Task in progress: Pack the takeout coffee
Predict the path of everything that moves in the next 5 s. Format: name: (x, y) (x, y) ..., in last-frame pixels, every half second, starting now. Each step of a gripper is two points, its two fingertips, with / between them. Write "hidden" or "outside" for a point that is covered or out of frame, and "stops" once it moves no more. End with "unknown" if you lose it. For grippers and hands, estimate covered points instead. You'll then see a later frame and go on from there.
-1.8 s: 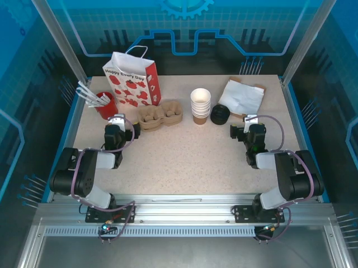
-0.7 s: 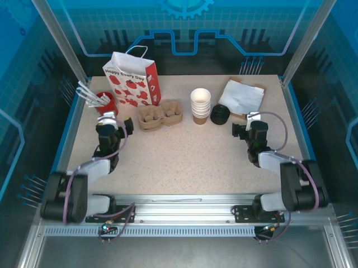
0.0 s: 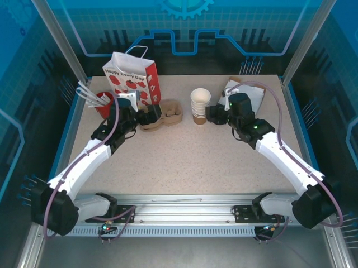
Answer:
white paper cup: (200, 100) (200, 100) (200, 100) (200, 100) (201, 100) (200, 97) (202, 89) (198, 106) (192, 129) (186, 151) (186, 156)
robot's left gripper: (140, 110)/(158, 108) (146, 117)/(162, 116) (152, 113)/(168, 113) (152, 113)/(168, 113) (152, 113)/(168, 113) (152, 113)/(169, 113) (152, 112)/(169, 112) (149, 115)/(166, 115) (145, 119)/(162, 119) (145, 119)/(162, 119) (155, 118)/(170, 119)
robot's right gripper: (211, 108)/(231, 105) (203, 106)/(220, 103) (207, 95)/(214, 94) (208, 94)/(210, 94) (209, 94)/(210, 94) (208, 92)/(208, 92) (212, 84)/(212, 84) (211, 93)/(212, 92) (199, 146)/(199, 145) (193, 148)/(198, 145) (200, 126)/(213, 121)

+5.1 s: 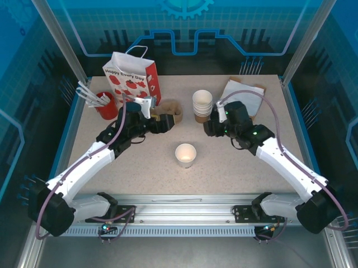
black cup lid: (220, 113) (220, 113) (220, 113) (220, 113) (220, 113) (222, 109) (229, 100) (197, 96) (192, 95) (187, 94) (184, 98)
robot's left gripper: (158, 117)/(173, 118) (168, 115)/(183, 116) (169, 115)/(184, 116) (169, 115)/(184, 116) (169, 115)/(184, 116) (169, 115)/(184, 116) (166, 112)/(181, 112) (175, 99)/(181, 93) (183, 97)/(184, 89) stops
robot's right gripper: (207, 124)/(220, 119) (233, 112)/(246, 114) (227, 108)/(235, 110) (228, 111)/(232, 112) (228, 111)/(231, 112) (229, 110)/(231, 111) (236, 103)/(238, 103) (204, 97)/(205, 98) (191, 96)/(192, 97) (188, 96)/(189, 96) (188, 96)/(189, 97)

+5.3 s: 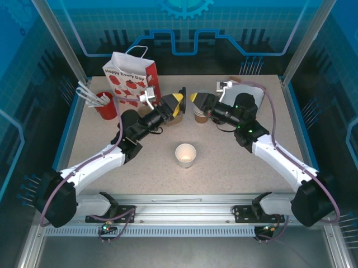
black cup lid: (183, 100) (181, 132) (182, 142) (184, 151) (187, 153) (189, 153) stops
robot's left gripper: (181, 102)/(182, 96) (173, 130)/(184, 132) (177, 142)/(190, 150) (177, 145)/(189, 153) (181, 146)/(193, 154) (181, 145)/(193, 154) (182, 146)/(194, 155) (183, 146)/(196, 156) (184, 148)/(196, 158) stops
robot's right gripper: (191, 96)/(194, 100) (210, 116)/(225, 114) (219, 128)/(235, 126) (218, 129)/(234, 127) (217, 130)/(234, 128) (217, 130)/(233, 128) (217, 130)/(233, 128) (217, 131)/(233, 129) (216, 131)/(232, 129) stops

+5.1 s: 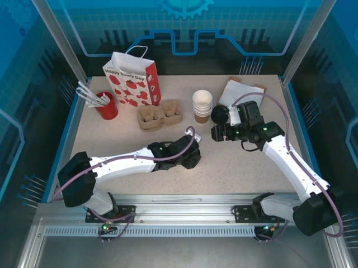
robot's left gripper: (184, 150)/(195, 158) (183, 149)/(196, 158) (181, 149)/(196, 159) (179, 146)/(196, 157) (168, 147)/(183, 149) (176, 152)/(185, 152) (178, 152)/(185, 152) (178, 152)/(185, 152) (176, 153)/(186, 152) (170, 144)/(183, 144) (164, 141)/(177, 140)
robot's right gripper: (214, 132)/(230, 130) (215, 133)/(231, 130) (215, 134)/(231, 131) (213, 135)/(229, 132) (197, 149)/(210, 147) (194, 155)/(203, 154) (193, 154)/(200, 153) (193, 153)/(198, 153) (192, 153)/(200, 152) (194, 150)/(205, 149) (190, 158)/(201, 157)

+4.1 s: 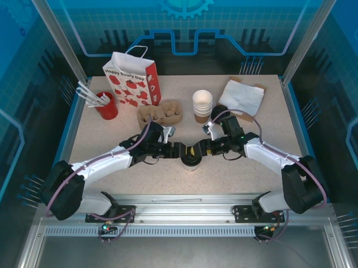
white paper cup: (191, 159) (191, 159) (191, 159) (191, 159) (193, 159) (199, 159) (208, 159) stops
black cup lid: (191, 156) (191, 156) (191, 156) (191, 156) (193, 157) (199, 156) (208, 156) stops
robot's left gripper: (176, 152)/(186, 151) (169, 144)/(182, 143) (162, 141)/(175, 139) (169, 151)/(181, 149) (181, 159)/(190, 157) (194, 158)/(202, 157) (192, 147)/(203, 146) (154, 110)/(166, 109) (152, 112)/(163, 112) stops
robot's right gripper: (192, 151)/(200, 151) (194, 152)/(205, 152) (189, 158)/(200, 158) (193, 153)/(205, 153) (205, 144)/(218, 144) (206, 142)/(219, 142) (214, 133)/(227, 133) (202, 125)/(218, 121) (200, 126)/(216, 122) stops

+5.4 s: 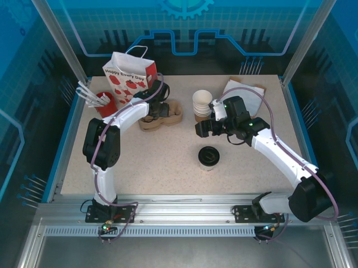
brown cardboard cup carrier: (160, 114) (159, 111) (160, 113) (160, 114) (160, 114) (160, 113) (158, 108) (165, 130) (169, 157) (170, 163) (170, 164)
robot's left gripper: (155, 112)/(164, 112) (154, 108)/(163, 109) (153, 108)/(163, 109) (153, 110)/(164, 111) (155, 111)/(163, 112) (155, 109)/(163, 110) (153, 109)/(162, 109) (156, 122)/(165, 122) (163, 161)/(172, 160) (165, 160)/(177, 159) (138, 118)/(155, 115)
robot's right gripper: (197, 128)/(213, 123) (197, 128)/(212, 124) (197, 128)/(212, 124) (196, 129)/(212, 124) (196, 130)/(212, 126) (196, 130)/(212, 126) (196, 130)/(212, 126) (201, 127)/(218, 122) (205, 127)/(222, 121) (205, 128)/(222, 122) (198, 132)/(213, 123)

